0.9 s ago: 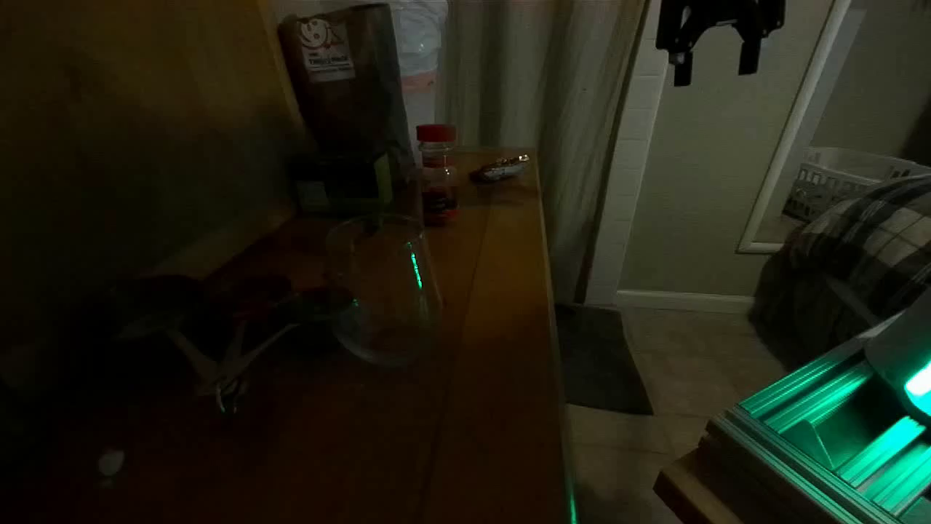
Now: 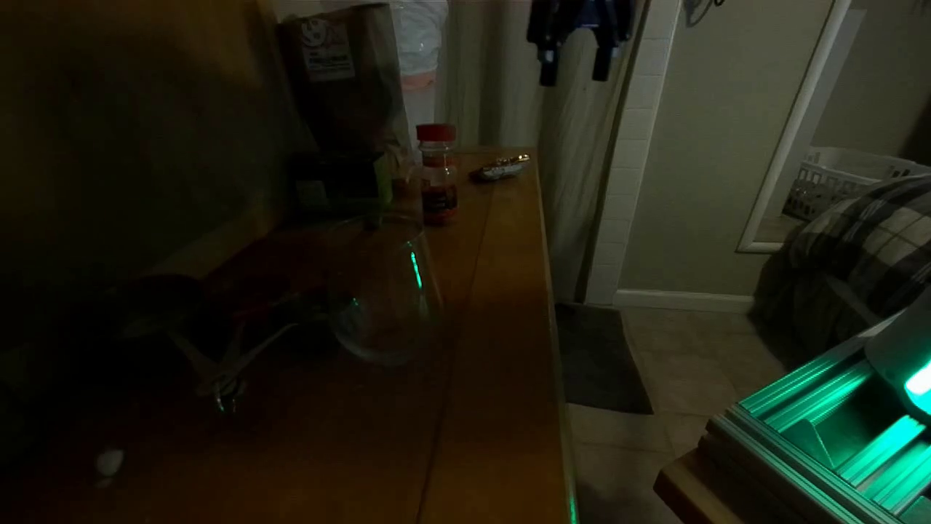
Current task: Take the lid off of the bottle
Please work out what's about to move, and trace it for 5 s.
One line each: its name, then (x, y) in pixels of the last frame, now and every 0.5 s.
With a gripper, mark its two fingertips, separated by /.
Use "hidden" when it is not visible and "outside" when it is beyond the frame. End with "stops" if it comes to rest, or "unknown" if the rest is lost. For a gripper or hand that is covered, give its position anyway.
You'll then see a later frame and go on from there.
red bottle lid: (436, 132) (436, 132) (436, 132) (436, 132) (437, 132) (439, 131) (439, 130) (438, 126) (439, 118) (439, 111) (475, 96)
gripper: (595, 80)/(548, 85) (478, 100)/(439, 100) (445, 125)/(412, 123) (453, 122)/(422, 118) (454, 132)/(424, 130) (454, 137)/(437, 138) (455, 130)/(437, 133) (453, 129)/(438, 132) (454, 119)/(437, 122) (454, 110)/(437, 113) (487, 86)/(471, 90)

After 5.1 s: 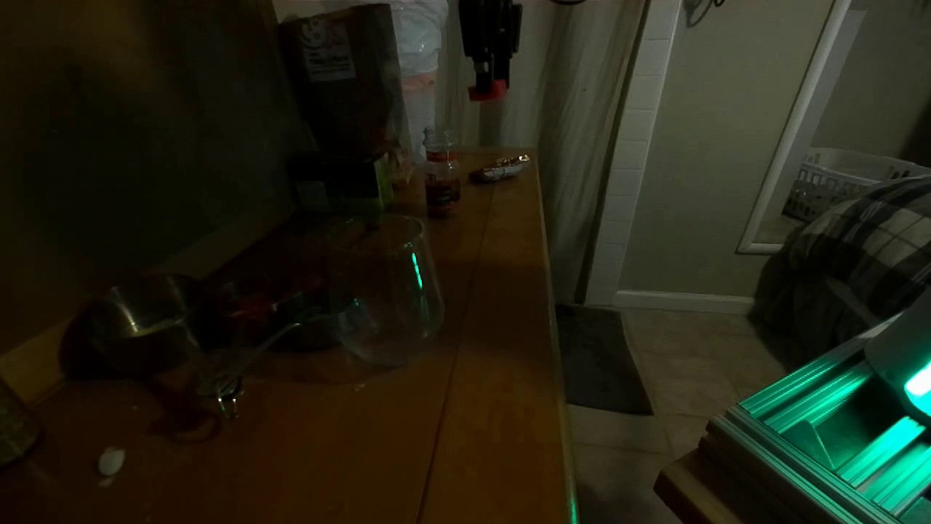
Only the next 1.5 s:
red bottle lid: (487, 92) (497, 131) (506, 171) (514, 202)
gripper: (502, 88)/(487, 93) (532, 146)/(521, 155) (530, 167)/(519, 178) (529, 163)/(511, 179)

